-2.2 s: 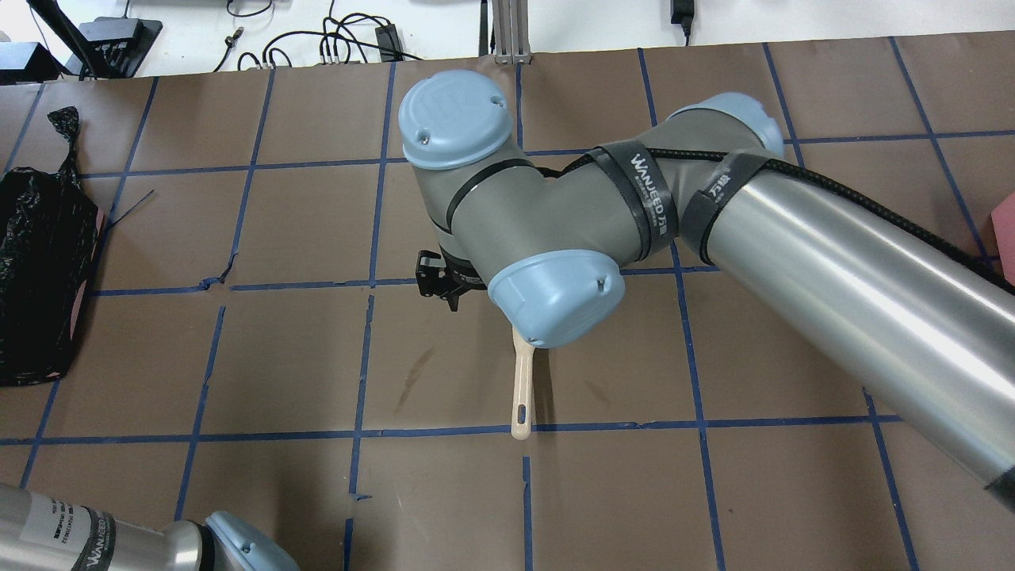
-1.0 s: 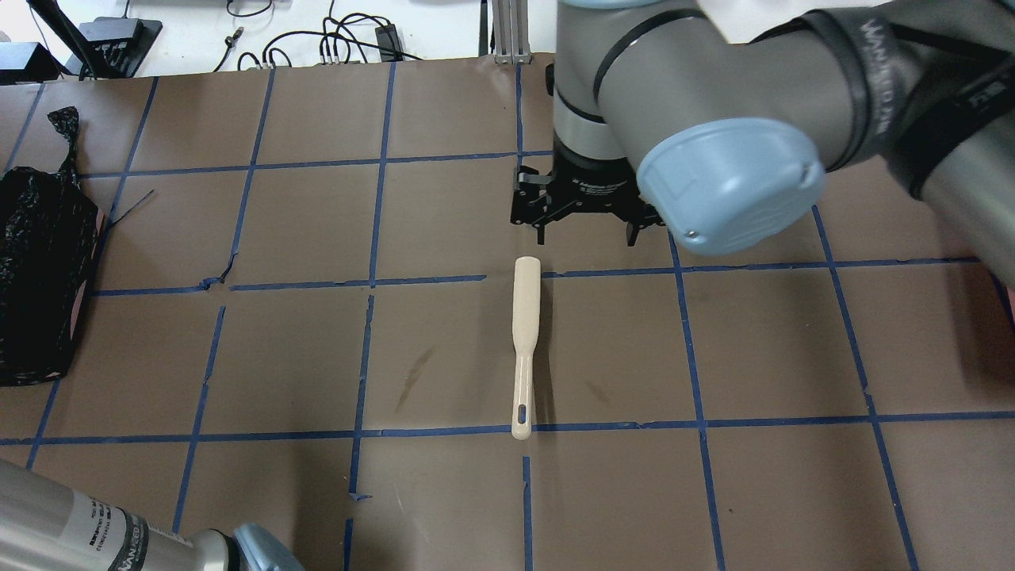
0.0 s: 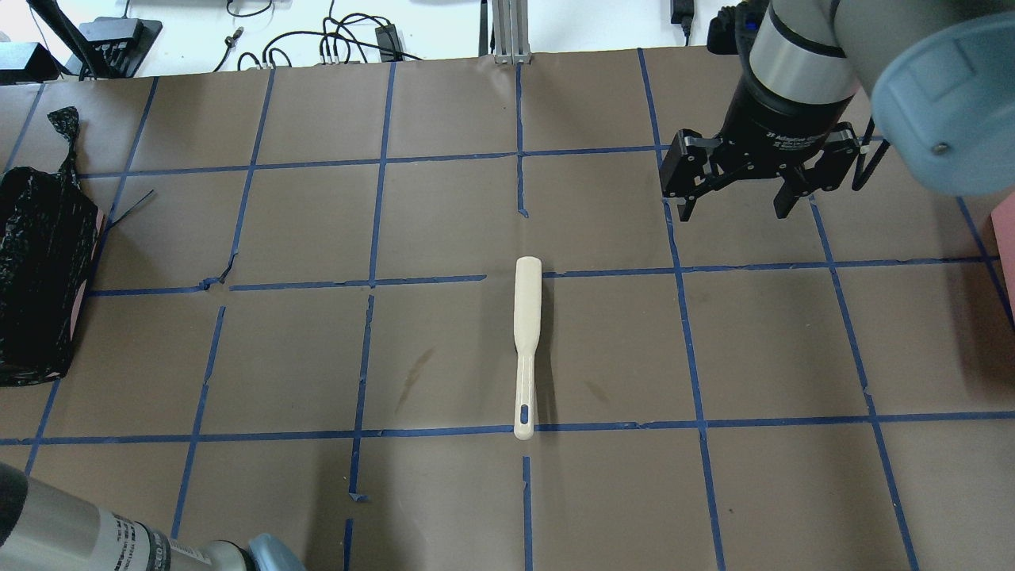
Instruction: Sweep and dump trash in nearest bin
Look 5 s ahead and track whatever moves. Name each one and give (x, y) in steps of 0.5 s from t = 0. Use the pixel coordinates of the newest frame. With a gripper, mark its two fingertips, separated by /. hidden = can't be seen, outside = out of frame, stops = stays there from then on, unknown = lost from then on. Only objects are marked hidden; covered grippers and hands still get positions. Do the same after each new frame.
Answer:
white plastic dustpan: hidden hidden (8, 131) (101, 82) (177, 80) (251, 90) (339, 92) (411, 110) (472, 139) (510, 155) (514, 153)
robot's left gripper: outside outside outside outside (63, 92)/(74, 109) (157, 119)/(173, 132) (263, 138)/(281, 147) (358, 162)/(377, 168) (439, 199)/(458, 203) (477, 203)/(497, 204) (497, 210)/(518, 209)
robot's right gripper: (684, 214)/(773, 211) (707, 201)/(797, 200) (715, 185)/(806, 184) (713, 186)/(803, 185) (712, 188)/(802, 188) stops

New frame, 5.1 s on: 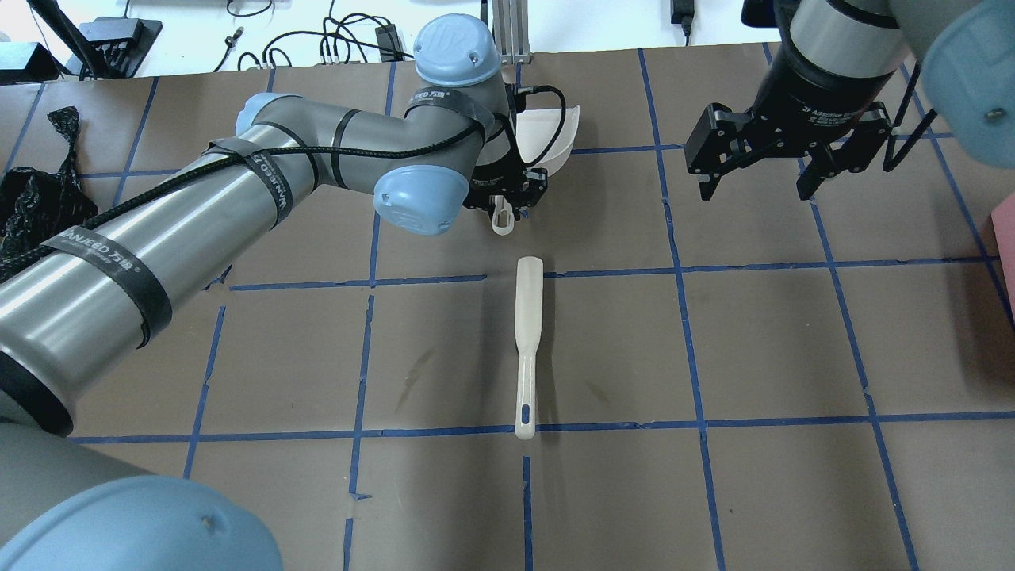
white plastic dustpan: (515, 152) (522, 172) (522, 179) stops
robot's left gripper: (502, 214)/(522, 213) (510, 226)/(531, 225) (511, 231)/(531, 231) (510, 236)/(531, 236) (500, 228)/(542, 228) (434, 202)/(495, 200) (284, 175)/(356, 169) (193, 196)/(275, 197) (245, 223)/(324, 220) (244, 232)/(324, 228) (259, 235)/(339, 233)

